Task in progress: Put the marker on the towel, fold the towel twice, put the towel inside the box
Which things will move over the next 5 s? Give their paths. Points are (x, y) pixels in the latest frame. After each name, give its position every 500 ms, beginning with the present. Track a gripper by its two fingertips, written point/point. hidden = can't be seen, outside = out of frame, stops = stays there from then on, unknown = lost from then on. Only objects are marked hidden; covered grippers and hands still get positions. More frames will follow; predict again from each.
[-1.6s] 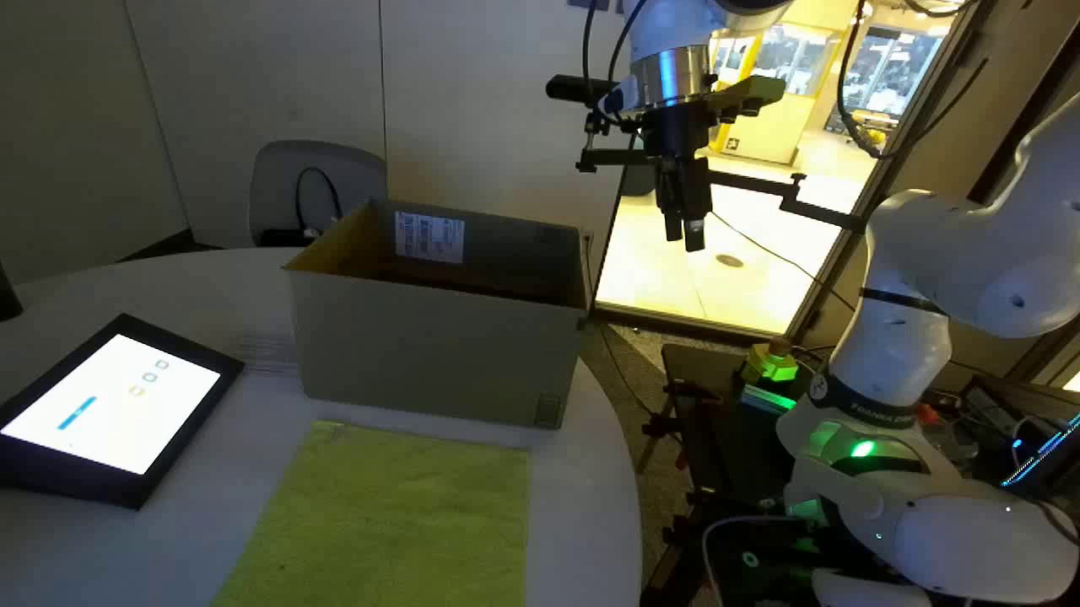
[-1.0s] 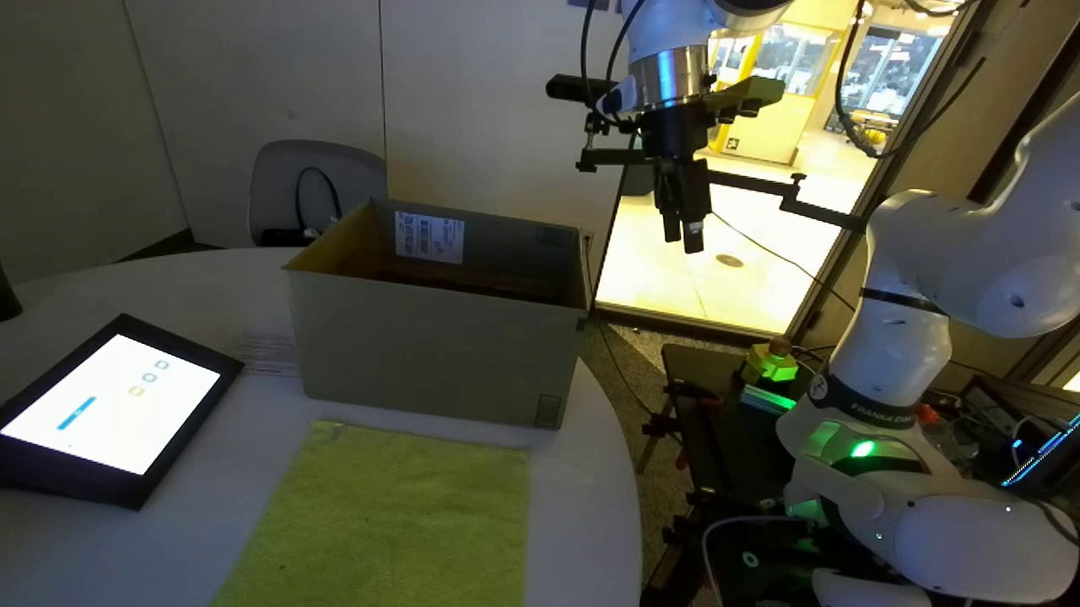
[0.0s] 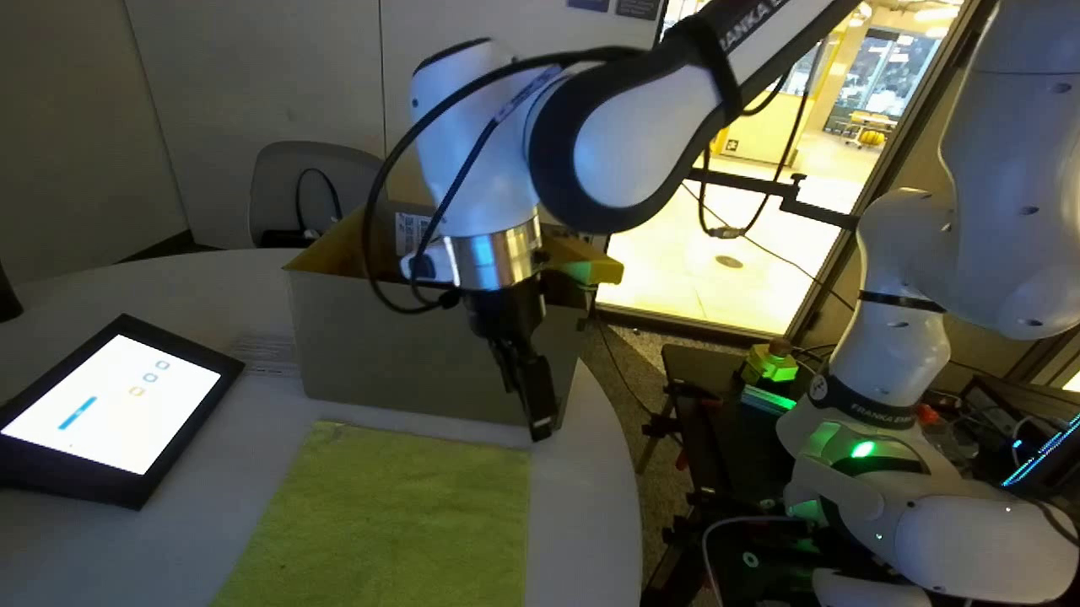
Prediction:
gripper: (513, 388)/(539, 433) (417, 501)/(436, 567) (362, 602)/outside outside outside outside outside outside outside outside (349, 582)/(348, 595)

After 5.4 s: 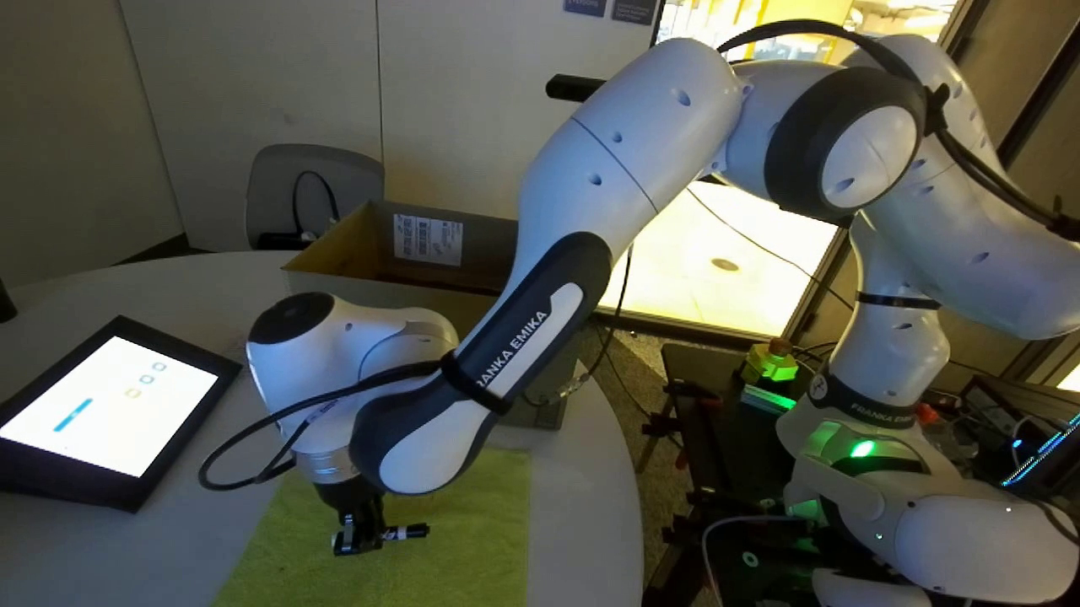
gripper: (377, 530)/(375, 541) (389, 516)/(386, 526) (393, 508)/(387, 532) (404, 482)/(387, 536) (447, 465)/(425, 515) (495, 462)/(471, 505) (514, 459)/(490, 497) (521, 457)/(497, 494) (522, 461)/(498, 497) (514, 462)/(494, 488) (499, 484)/(496, 489)

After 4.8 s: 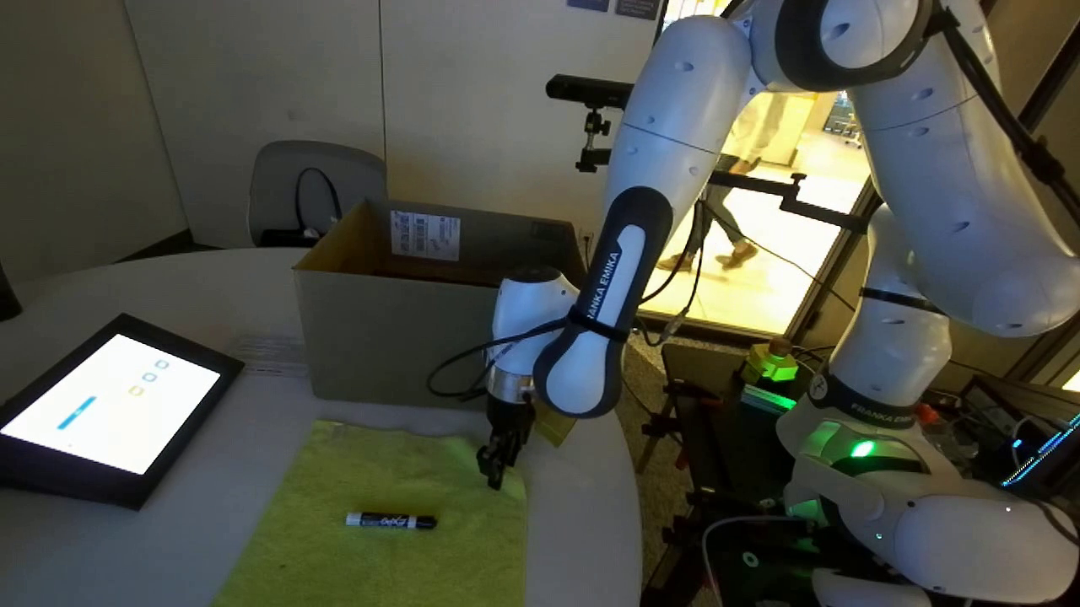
black and white marker: (391, 521) (391, 521) (390, 524) (387, 532) stops
yellow towel: (391, 528) (391, 528) (384, 534) (375, 541) (367, 547) stops
gripper: (505, 471)/(495, 485) (494, 497)/(493, 499) (483, 509)/(481, 513) (484, 574)/(483, 579) outside outside (403, 528)/(391, 582) (395, 461)/(368, 505) (402, 469)/(371, 512) (398, 474)/(371, 509) (381, 490)/(374, 499)

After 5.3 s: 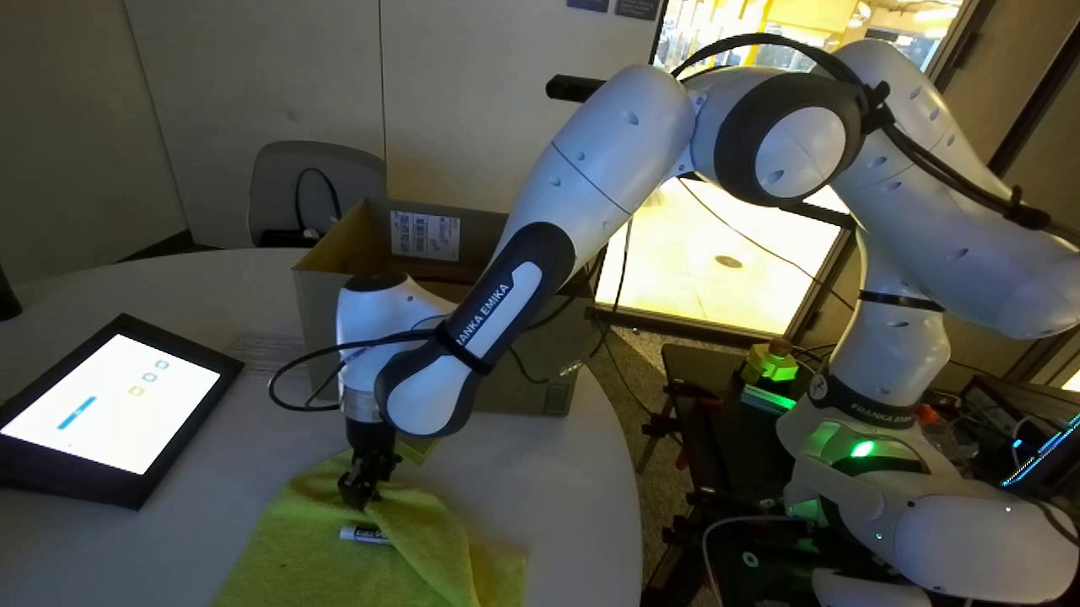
yellow towel: (366, 548) (368, 554) (369, 565) (370, 575) (371, 584) stops
gripper: (378, 495)/(376, 498) (363, 498)/(361, 502) (331, 544)/(328, 549) outside outside outside (383, 587)/outside (500, 550)/(526, 599) (564, 555)/(611, 600) (574, 579)/outside (584, 566)/(654, 590)

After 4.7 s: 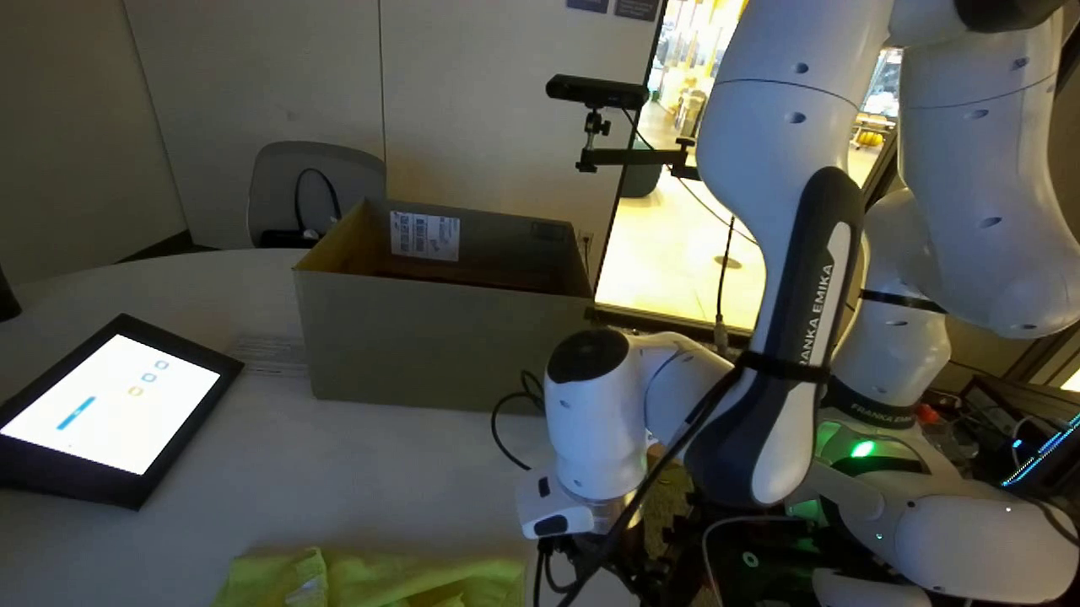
gripper: (584, 577)/outside (574, 568)/(647, 586) (537, 600)/outside outside outside outside outside outside (478, 592)/(488, 599) (423, 556)/(432, 564) (416, 572)/(435, 593)

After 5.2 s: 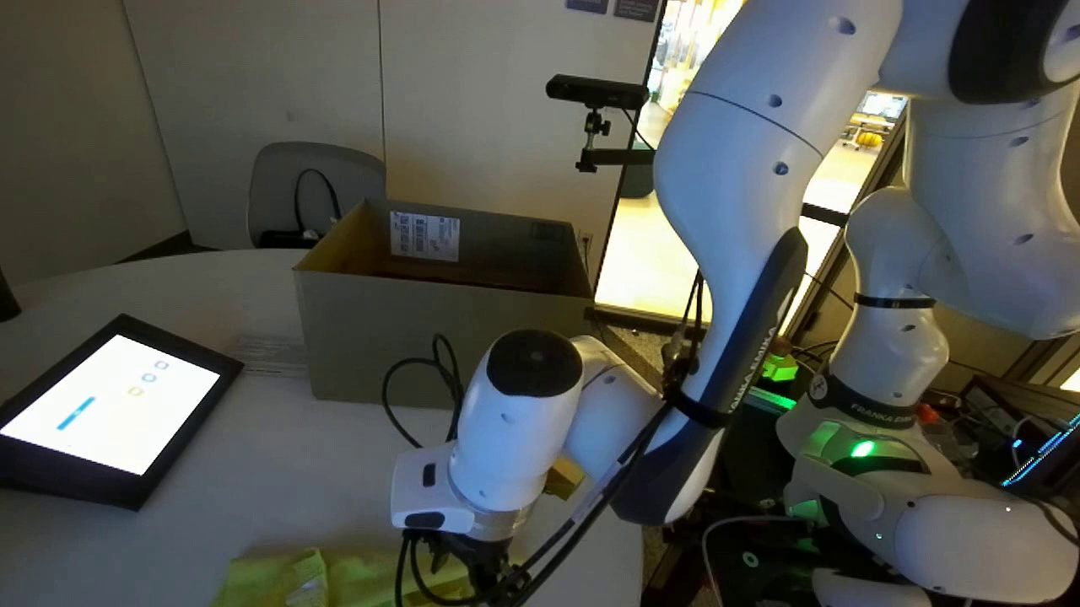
gripper: (438, 569)/(472, 602) (467, 559)/(522, 604) (465, 554)/outside (479, 587)/outside (473, 601)/outside (465, 604)/outside (465, 605)/outside outside outside (451, 593)/(459, 599) (429, 582)/(437, 588)

